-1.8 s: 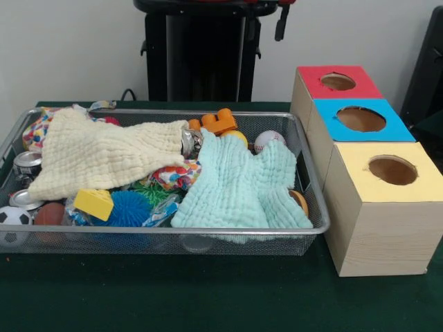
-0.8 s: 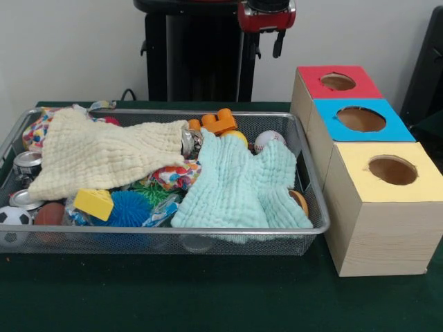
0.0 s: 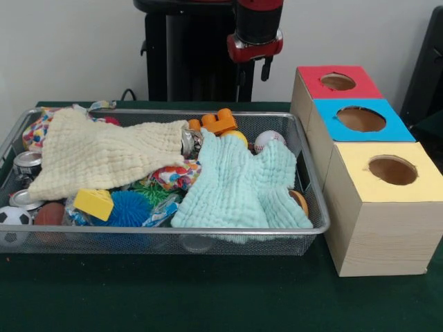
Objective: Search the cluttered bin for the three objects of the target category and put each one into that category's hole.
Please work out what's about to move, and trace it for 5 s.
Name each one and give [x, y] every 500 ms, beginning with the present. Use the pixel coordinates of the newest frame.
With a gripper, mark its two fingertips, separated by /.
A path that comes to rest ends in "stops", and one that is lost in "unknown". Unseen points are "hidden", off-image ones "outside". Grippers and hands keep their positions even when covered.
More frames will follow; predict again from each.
gripper: [261, 80]/[244, 85] [259, 83]/[243, 88] [261, 86]/[244, 92] [245, 101]/[227, 107] [243, 103]/[225, 109] [241, 101]/[223, 108] [236, 104]/[217, 111] [235, 99]/[216, 106] [224, 111]/[204, 118] [206, 137]/[184, 143] [198, 158]/[178, 165]

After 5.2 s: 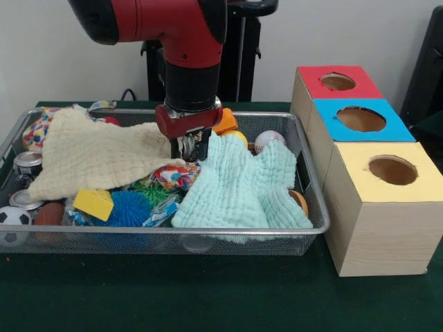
gripper: [199, 162]/[180, 169] [194, 162]/[174, 169] [164, 141]/[140, 146] [176, 140]/[153, 145] [209, 142]/[189, 148] [209, 159]/[187, 165] [194, 183]/[169, 191] [192, 199]/[169, 207] [196, 207]/[173, 214] [194, 189]/[172, 197] [176, 174]/[154, 181]

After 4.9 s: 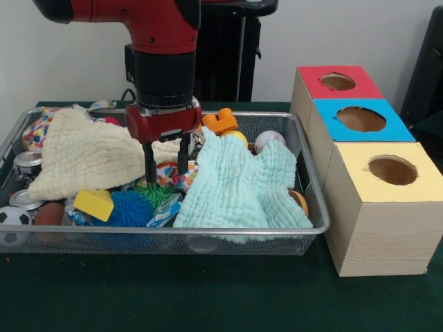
crumpled polka-dot paper: [170, 175] [172, 176] [184, 176] [180, 173] [165, 137] [156, 81] [205, 73] [242, 68] [306, 58] [348, 58] [369, 65]
cream cloth: [104, 152] [104, 153] [107, 154] [106, 154] [101, 148] [103, 133] [106, 149] stops
gripper: [177, 175]/[155, 182] [182, 175]/[161, 182] [201, 180]/[183, 189] [188, 184]/[188, 184] [167, 145]/[167, 145] [157, 85]/[157, 85] [207, 79]/[207, 79] [247, 75]/[247, 75] [308, 64]/[308, 64] [358, 62]/[358, 62] [375, 70]/[375, 70]

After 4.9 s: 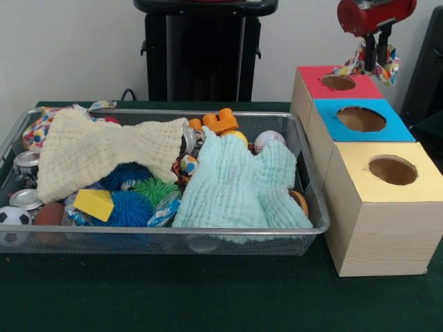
crumpled polka-dot paper: [369, 64] [374, 73] [390, 101] [400, 125] [398, 135] [398, 140] [398, 147] [381, 162] [382, 164] [390, 173] hidden
gripper: [374, 69]/[374, 69] [378, 76]/[378, 76] [393, 103]/[393, 103] [408, 134]/[408, 134] [401, 144]/[401, 144] [400, 147]/[400, 147] [405, 154]/[405, 154] [379, 172]/[379, 172] [378, 177]/[378, 177] [395, 190]/[395, 190] [393, 205]/[393, 205]

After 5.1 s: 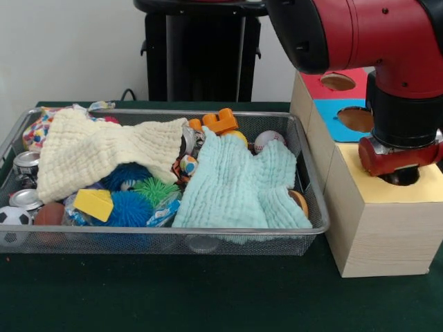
gripper: [394, 205]/[391, 206] [395, 205]/[375, 209] [386, 177]/[365, 181] [384, 145]/[359, 151] [364, 135]/[335, 142] [309, 133]/[284, 139] [200, 130]/[177, 134] [155, 114]/[133, 119] [217, 112]/[196, 119] [242, 104]/[222, 113] [211, 101]/[190, 109]

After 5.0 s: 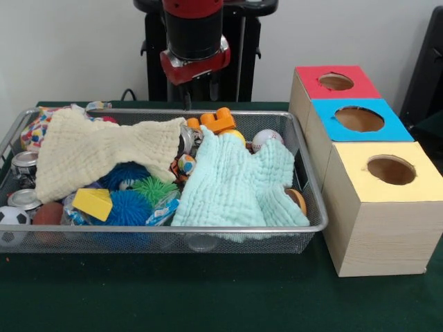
gripper: [211, 101]/[191, 109] [235, 107]/[217, 117] [237, 116]/[219, 127] [218, 130]/[199, 139] [216, 147]/[198, 157] [218, 153]/[201, 164] [202, 146]/[183, 155] [186, 119]/[166, 128] [202, 125]/[183, 135] [219, 132]/[202, 143] [214, 139]/[196, 151]

